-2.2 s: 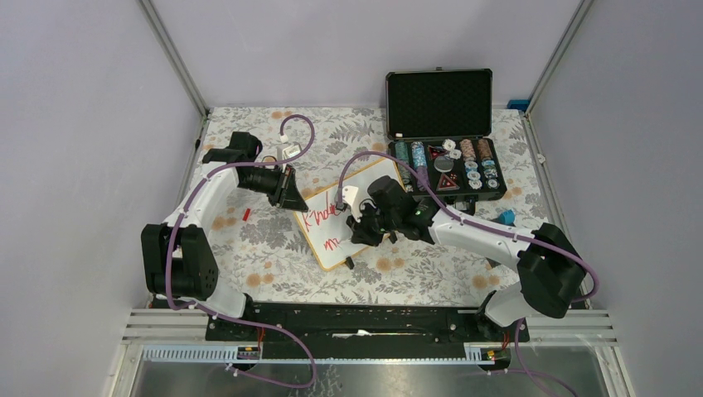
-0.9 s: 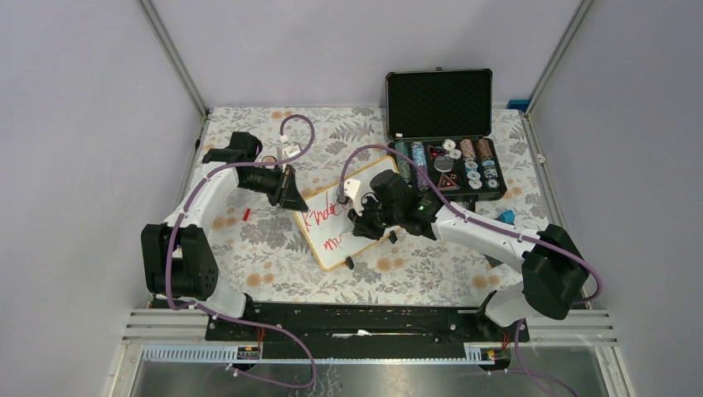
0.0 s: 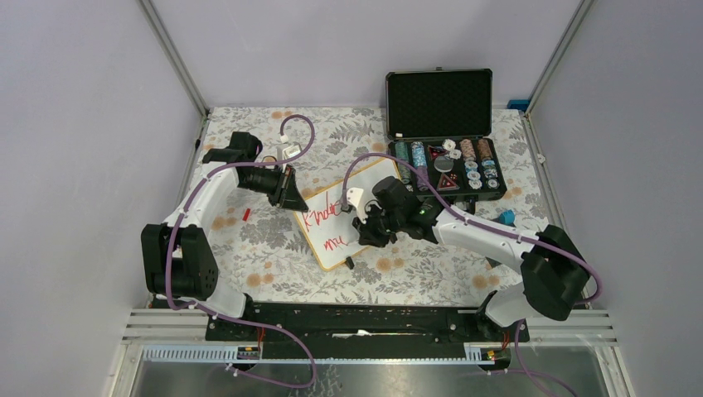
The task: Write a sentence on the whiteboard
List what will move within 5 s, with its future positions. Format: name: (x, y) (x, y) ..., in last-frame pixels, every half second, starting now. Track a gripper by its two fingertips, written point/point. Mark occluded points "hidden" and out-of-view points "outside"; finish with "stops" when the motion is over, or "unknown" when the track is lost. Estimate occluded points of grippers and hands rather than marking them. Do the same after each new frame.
red marker: (358, 240) (362, 229) (360, 228) (357, 226) (359, 234) (360, 233) (361, 231) stops
robot's right gripper: (360, 240)/(361, 239) (364, 230)/(365, 228) (360, 226)/(360, 224) (357, 226)/(358, 225) (361, 236)/(362, 234) (363, 233)/(363, 231) (361, 231)/(362, 230) (364, 229)/(365, 227) stops

